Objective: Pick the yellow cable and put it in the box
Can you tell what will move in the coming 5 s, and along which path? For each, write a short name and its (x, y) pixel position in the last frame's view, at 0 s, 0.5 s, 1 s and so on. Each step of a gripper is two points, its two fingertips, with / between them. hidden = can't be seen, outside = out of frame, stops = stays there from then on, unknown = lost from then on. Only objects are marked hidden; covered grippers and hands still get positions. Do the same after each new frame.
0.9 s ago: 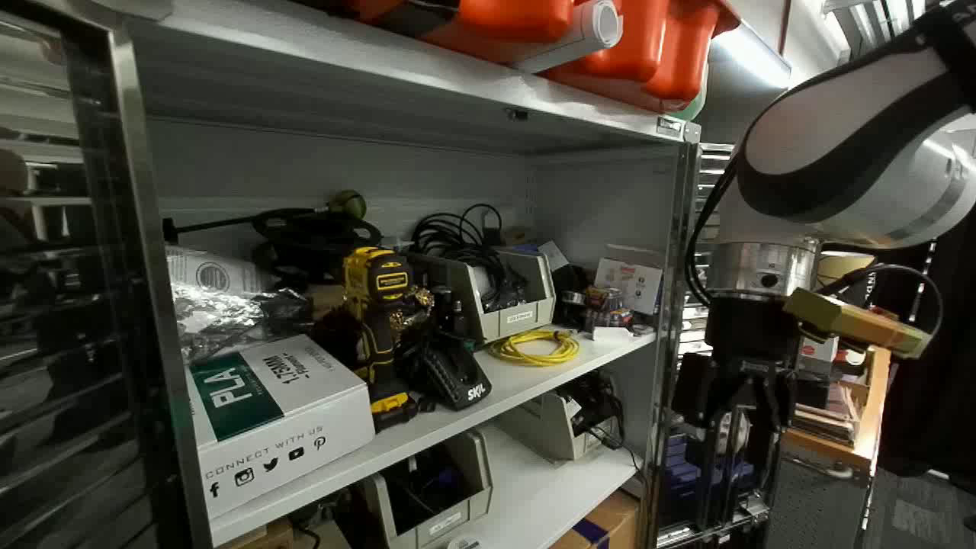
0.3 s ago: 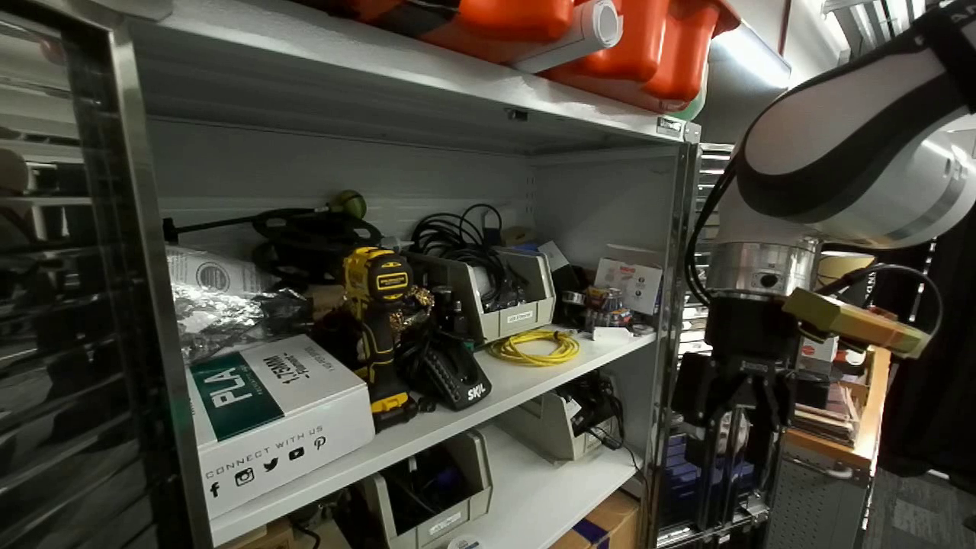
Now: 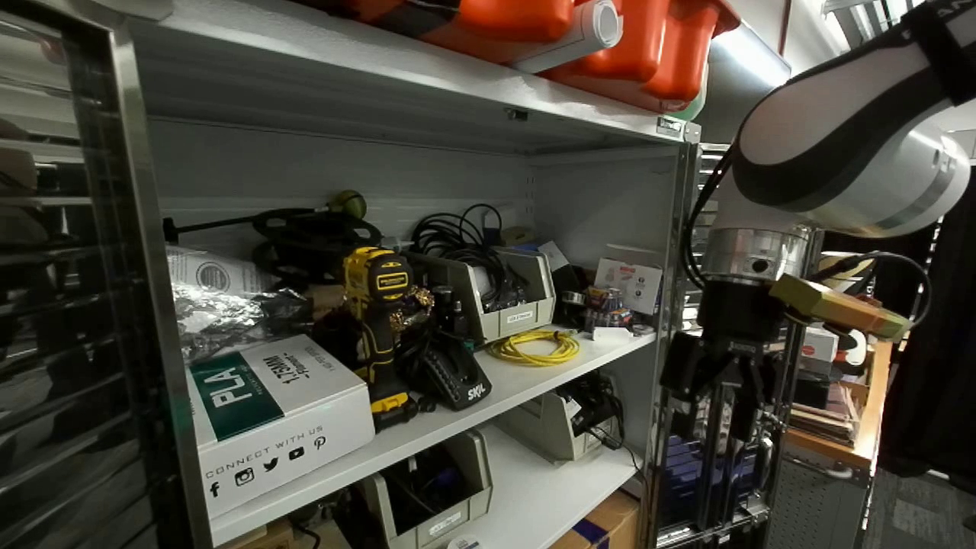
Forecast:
coiled yellow cable: (534, 348) (534, 348) (534, 348) (534, 348) (535, 348) (541, 351) (548, 355) (565, 362) (583, 366) (585, 342) (559, 296)
gripper: (739, 440)/(684, 439) (689, 374)/(641, 371) (643, 364)/(601, 359) (608, 351)/(568, 345) (592, 350)/(552, 347) (584, 350)/(557, 351) (579, 351)/(573, 352) (596, 358)/(588, 359) (617, 354)/(609, 356) (607, 308)/(601, 308) (582, 261)/(577, 260)

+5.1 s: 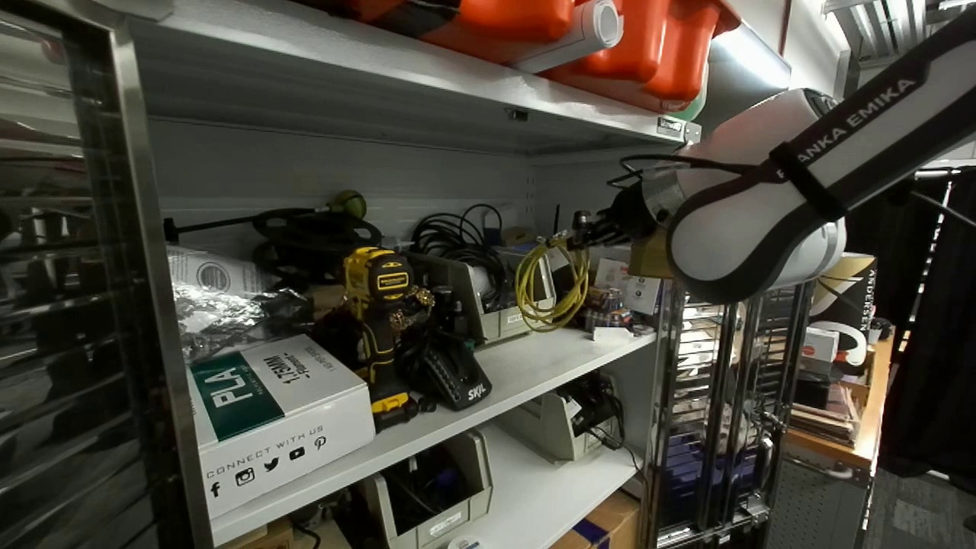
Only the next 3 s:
coiled yellow cable: (552, 284) (543, 251) (520, 265) (510, 274) (497, 281) stops
gripper: (572, 246)/(567, 246) (567, 216)/(562, 215) (543, 237)/(539, 236) (531, 249)/(528, 248) (512, 260)/(509, 259) (518, 265)/(496, 260) (545, 281)/(509, 275)

